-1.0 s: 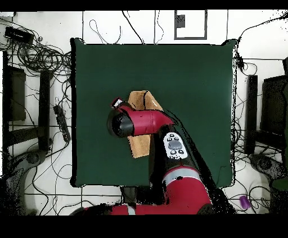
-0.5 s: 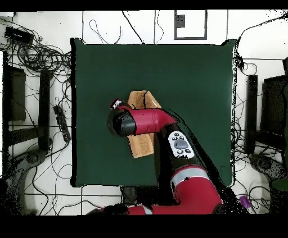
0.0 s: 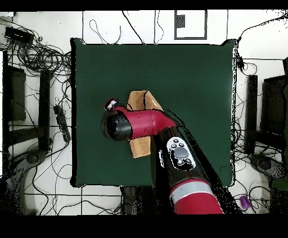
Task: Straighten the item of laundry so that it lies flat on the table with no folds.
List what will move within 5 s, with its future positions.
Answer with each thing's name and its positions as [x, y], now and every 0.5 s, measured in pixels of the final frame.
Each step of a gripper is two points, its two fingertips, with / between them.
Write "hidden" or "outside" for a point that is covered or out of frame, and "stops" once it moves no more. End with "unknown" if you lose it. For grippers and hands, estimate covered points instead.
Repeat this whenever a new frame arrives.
gripper: [117, 100]/[124, 105] [112, 106]/[120, 111] [118, 113]/[125, 118] [125, 120]/[132, 125] [123, 124]/[131, 128] [127, 124]/[134, 128] [134, 124]/[142, 129] [141, 128]/[149, 133] [140, 133]/[148, 137] [136, 140]/[144, 143] [135, 147]/[142, 150]

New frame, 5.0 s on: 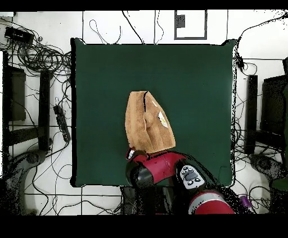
gripper: [135, 147]/[142, 150] [136, 149]/[144, 151] [136, 149]/[143, 152] [136, 149]/[144, 152] [136, 149]/[144, 152] [136, 149]/[143, 152] [136, 149]/[143, 152] [136, 149]/[143, 152] [136, 149]/[143, 152] [136, 149]/[143, 151] [141, 150]/[141, 150]

